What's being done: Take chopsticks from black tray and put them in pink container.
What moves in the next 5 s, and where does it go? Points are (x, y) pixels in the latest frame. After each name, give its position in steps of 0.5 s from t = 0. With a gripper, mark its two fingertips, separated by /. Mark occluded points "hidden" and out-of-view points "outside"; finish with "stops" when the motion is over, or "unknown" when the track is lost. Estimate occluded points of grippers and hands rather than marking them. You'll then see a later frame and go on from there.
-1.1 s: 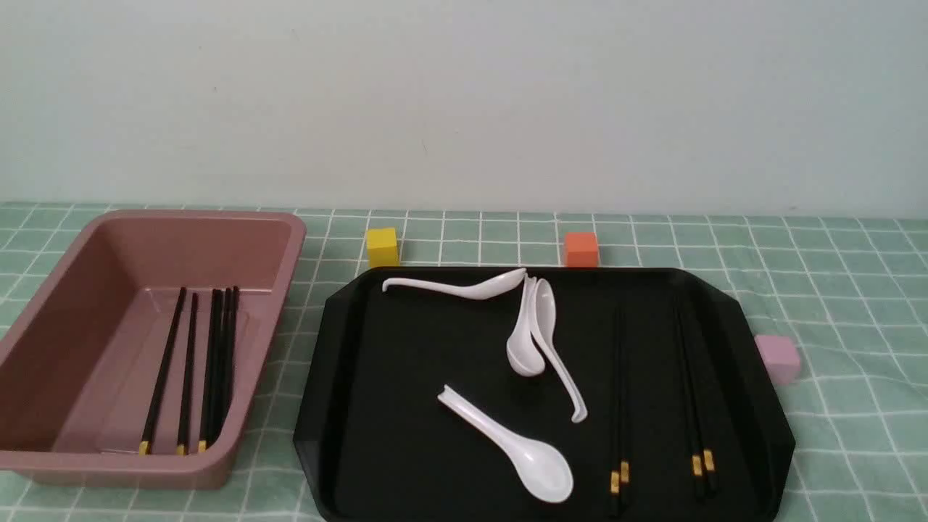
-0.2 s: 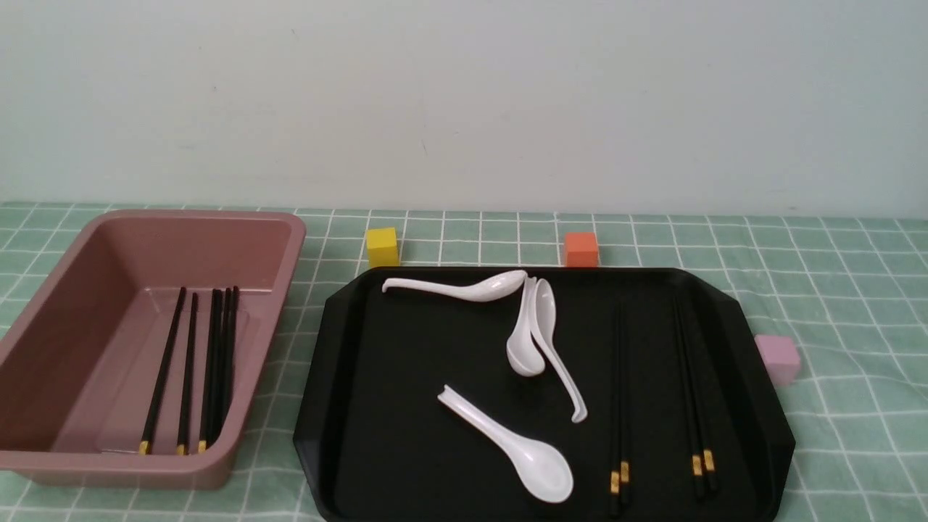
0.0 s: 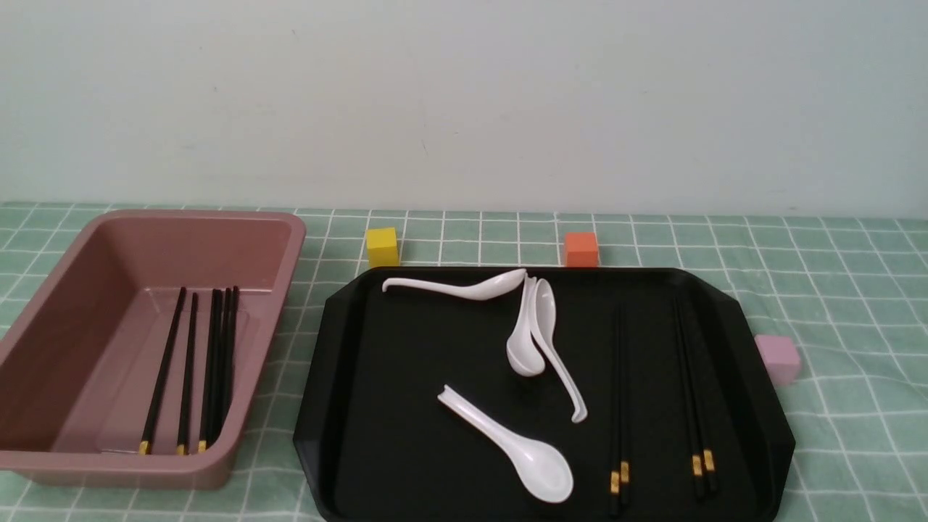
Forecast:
pair of black chopsticks with gold bands: (621, 407) (621, 407) (621, 407) (621, 407) (621, 407) (621, 407) (621, 407) (533, 355) (413, 283) (294, 238) (180, 373)
robot's right gripper: outside outside outside outside outside (621, 478)/(660, 477) (600, 467)/(640, 469) (623, 474)/(641, 473) (671, 420)/(691, 419) (267, 304)/(287, 303) (137, 396)/(169, 391)

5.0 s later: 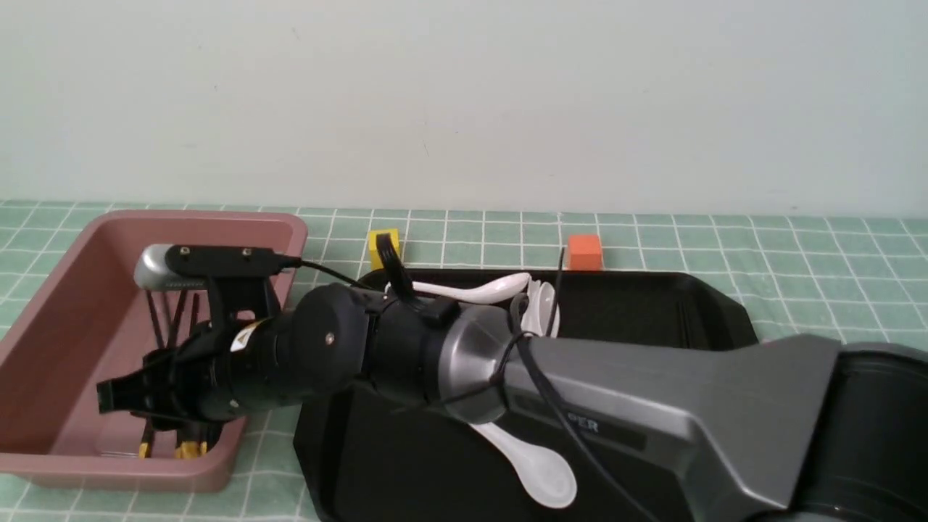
robot's right gripper: (135, 398)/(171, 393) (270, 352)/(289, 346) (693, 179)/(693, 179) outside outside outside outside outside outside stops

